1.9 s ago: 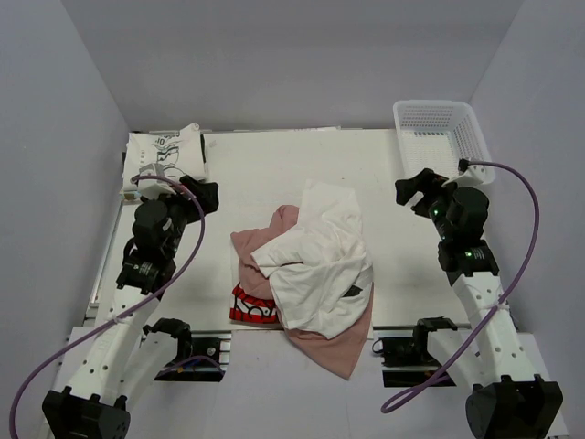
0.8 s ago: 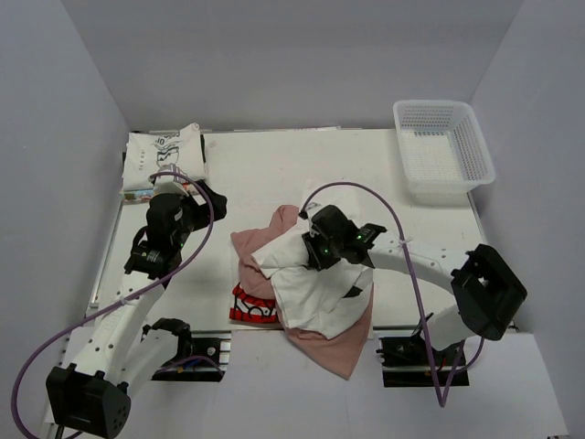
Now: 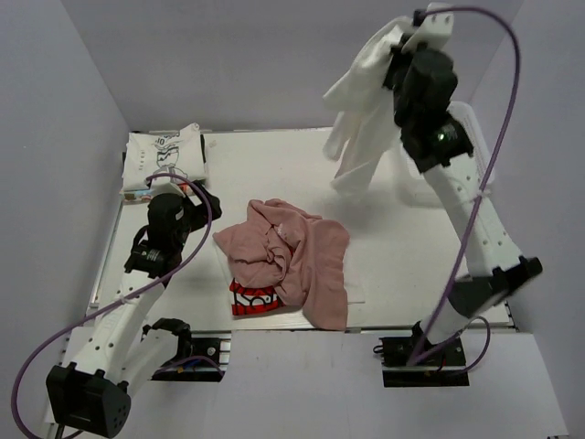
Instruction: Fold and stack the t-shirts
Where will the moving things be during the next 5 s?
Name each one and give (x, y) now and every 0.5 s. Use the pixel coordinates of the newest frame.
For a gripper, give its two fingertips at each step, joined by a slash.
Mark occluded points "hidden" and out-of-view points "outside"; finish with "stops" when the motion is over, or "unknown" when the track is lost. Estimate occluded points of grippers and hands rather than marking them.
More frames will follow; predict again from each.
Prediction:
plain white t-shirt: (370, 102) (478, 81) (438, 147) (439, 153) stops
dusty pink t-shirt: (287, 259) (287, 259) (287, 259) (287, 259) (287, 259) (286, 223) (442, 128) (447, 134) (443, 139) stops
white t-shirt with red Coca-Cola print: (287, 270) (287, 270) (287, 270) (287, 270) (287, 270) (289, 260) (295, 251) (297, 249) (297, 249) (297, 249) (297, 242)
robot's left gripper: (189, 211)/(216, 199) (188, 212)/(215, 199) (190, 212)/(217, 200) (194, 214)/(220, 200) (198, 220)/(223, 205) (196, 221)/(221, 205) (198, 218)/(223, 203) (204, 213)/(229, 199) (243, 225)/(265, 220) (266, 233)/(266, 233) (265, 220)/(265, 220)
robot's right gripper: (401, 52)/(401, 52) (494, 28)/(494, 28) (437, 136)/(439, 137) (390, 131)/(420, 127) (292, 242)/(312, 227) (327, 161)/(327, 161) (469, 43)/(469, 43) (455, 106)/(461, 108) (374, 113)/(404, 109) (333, 217)/(357, 211) (339, 217)/(339, 217)

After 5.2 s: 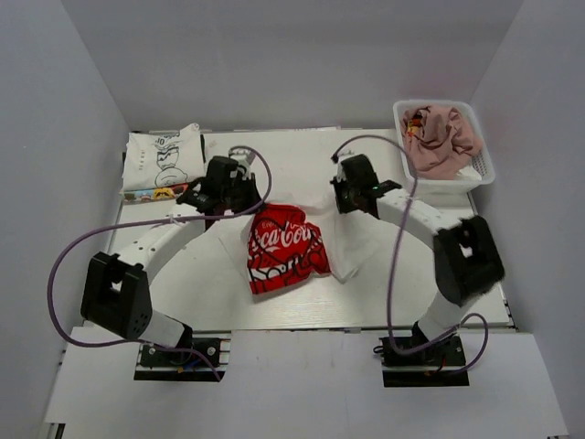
white t-shirt with red Coca-Cola print: (297, 240) (286, 181) (270, 223) (304, 224) (314, 224) (315, 215) (308, 200) (304, 198) (304, 198) (304, 197) (302, 191)
robot's left gripper: (265, 205)/(265, 205) (195, 122)/(195, 122) (211, 71)/(211, 71) (269, 192)/(293, 194) (248, 214)/(273, 212) (245, 217)/(271, 211) (235, 184)/(259, 178) (197, 247)/(222, 232) (200, 247)/(215, 236) (215, 240)/(215, 240) (214, 210)/(214, 210)
robot's right gripper: (339, 204)/(339, 204) (410, 120)/(410, 120) (424, 102)/(424, 102) (385, 215)/(399, 216) (354, 187)/(382, 189) (330, 185)/(355, 185) (329, 164)/(353, 166) (356, 190)/(383, 194) (369, 242)/(397, 247) (365, 260)/(389, 263) (378, 226)/(378, 226)

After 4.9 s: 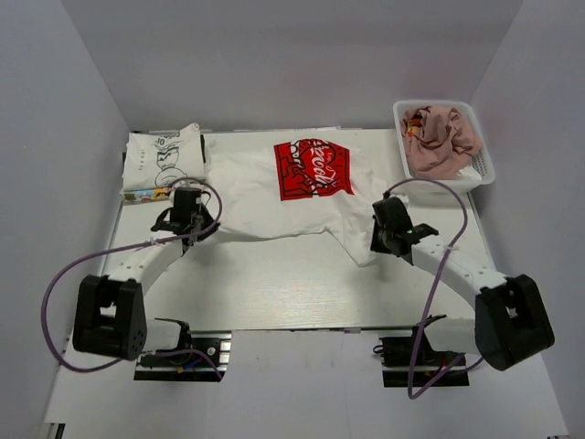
white t-shirt with red Coca-Cola print: (302, 196) (306, 152) (324, 179) (320, 231) (296, 261) (297, 259) (297, 259) (305, 235) (311, 218) stops
robot's left gripper: (215, 225)/(215, 225) (164, 113)/(164, 113) (66, 110)/(66, 110) (111, 103)/(111, 103) (210, 176)/(210, 176) (208, 176)/(233, 166) (225, 203)/(250, 196) (234, 181)/(258, 176) (243, 166)/(266, 161) (200, 213)/(224, 197) (186, 282)/(204, 258)
robot's right gripper: (377, 244)/(377, 244) (451, 101)/(451, 101) outside (548, 46)/(548, 46) (367, 139)/(367, 139) (346, 165)/(372, 161) (360, 219)/(387, 221) (357, 179)/(382, 183) (359, 153)/(382, 154) (340, 171)/(368, 168) (354, 237)/(381, 238)

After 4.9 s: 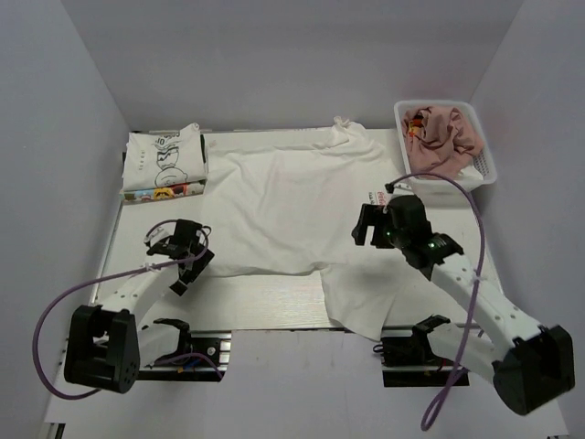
white t-shirt with red Coca-Cola print: (311, 218) (311, 218) (309, 219) (309, 219) (305, 204) (302, 193) (302, 192) (302, 192) (303, 220) (304, 238) (304, 238)
robot's left gripper: (185, 285)/(204, 262) (198, 269)/(204, 259) (193, 263)/(193, 263) (191, 264)/(191, 264) (193, 233)/(193, 233) (191, 206)/(201, 194) (186, 194)/(206, 175) (217, 220)/(237, 204) (210, 255)/(232, 238) (198, 220)/(221, 201) (200, 180)/(221, 167)
robot's right gripper: (353, 232)/(380, 233) (348, 286)/(375, 283) (348, 332)/(375, 322) (364, 318)/(364, 318) (361, 242)/(361, 242) (361, 182)/(361, 182) (351, 189)/(377, 191) (350, 225)/(375, 229) (360, 260)/(386, 269) (357, 222)/(384, 227) (347, 148)/(372, 152)

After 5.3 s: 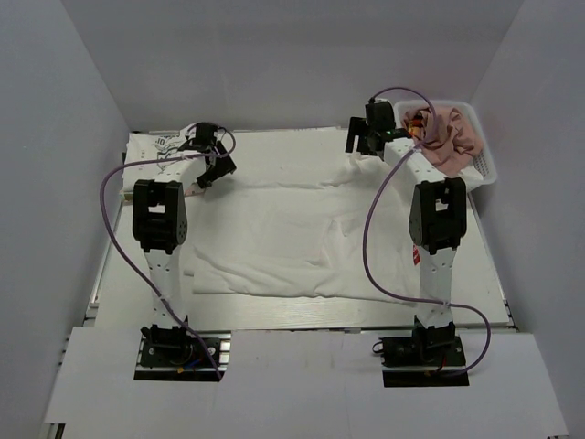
white t-shirt with red Coca-Cola print: (304, 238) (304, 236) (304, 235) (304, 237) (304, 246) (303, 253) (303, 255) (302, 255) (296, 239) (291, 238) (288, 242)
robot's left gripper: (210, 184)/(229, 172) (221, 179)/(229, 174) (226, 181)/(226, 181) (221, 179)/(221, 179) (210, 173)/(210, 173) (202, 217)/(202, 217) (185, 252)/(209, 234) (214, 230)/(238, 215) (215, 257)/(241, 248) (248, 310)/(279, 311) (257, 273)/(285, 283)
robot's right gripper: (351, 148)/(376, 151) (352, 152)/(376, 154) (356, 151)/(356, 151) (375, 158)/(375, 158) (393, 184)/(393, 184) (392, 236)/(392, 236) (383, 260)/(407, 273) (361, 242)/(385, 251) (349, 209)/(373, 216) (314, 161)/(334, 161) (309, 158)/(333, 155)

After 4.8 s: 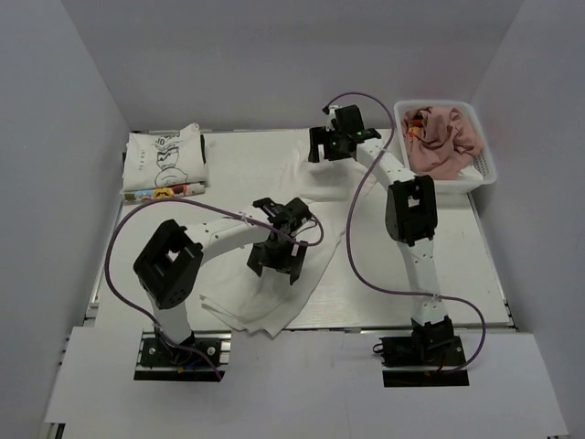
white t-shirt with red Coca-Cola print: (288, 242) (288, 242) (295, 237) (319, 219) (323, 216) (324, 216) (323, 216) (320, 223) (322, 203) (321, 188) (321, 187)
robot's left gripper: (261, 276)/(291, 284) (254, 281)/(281, 293) (261, 282)/(287, 293) (314, 259)/(339, 265) (290, 251)/(317, 258) (253, 283)/(280, 281) (278, 285)/(288, 284) (276, 300)/(278, 300) (292, 255)/(292, 255) (287, 198)/(287, 198) (276, 192)/(301, 188)
robot's right gripper: (309, 159)/(330, 156) (311, 202)/(335, 201) (312, 202)/(336, 202) (317, 163)/(338, 166) (327, 154)/(351, 154) (348, 261)/(372, 266) (345, 283)/(365, 291) (353, 299)/(353, 299) (345, 263)/(345, 263) (347, 205)/(347, 205) (337, 188)/(359, 198)

